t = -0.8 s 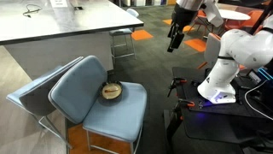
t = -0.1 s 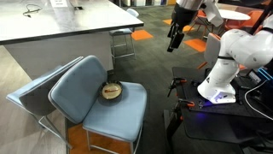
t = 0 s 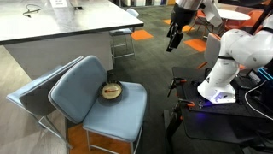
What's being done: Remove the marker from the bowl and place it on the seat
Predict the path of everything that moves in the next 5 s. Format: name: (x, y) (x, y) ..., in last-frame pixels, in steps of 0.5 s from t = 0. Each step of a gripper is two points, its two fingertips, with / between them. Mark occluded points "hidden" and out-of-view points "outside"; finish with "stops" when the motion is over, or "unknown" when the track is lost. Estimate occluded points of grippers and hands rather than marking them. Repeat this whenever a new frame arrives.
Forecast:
gripper: (168, 37)/(168, 51) (147, 43)/(148, 55) (124, 61)/(125, 71) (117, 72)/(119, 81) (117, 77)/(119, 86) (116, 80)/(117, 88) (116, 80)/(117, 88) (115, 84)/(116, 92) (113, 85)/(114, 92) (114, 87)/(114, 92) (113, 89)/(113, 90)

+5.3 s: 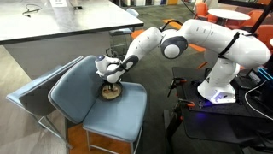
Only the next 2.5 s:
orange marker: (110, 90) (109, 90) (114, 95) (117, 100) (120, 104) (122, 107)
gripper: (112, 89)/(112, 90) (110, 89)/(110, 90) (115, 94)/(115, 95) (119, 103)/(119, 104) (124, 105)/(124, 106) (121, 102)/(124, 107)

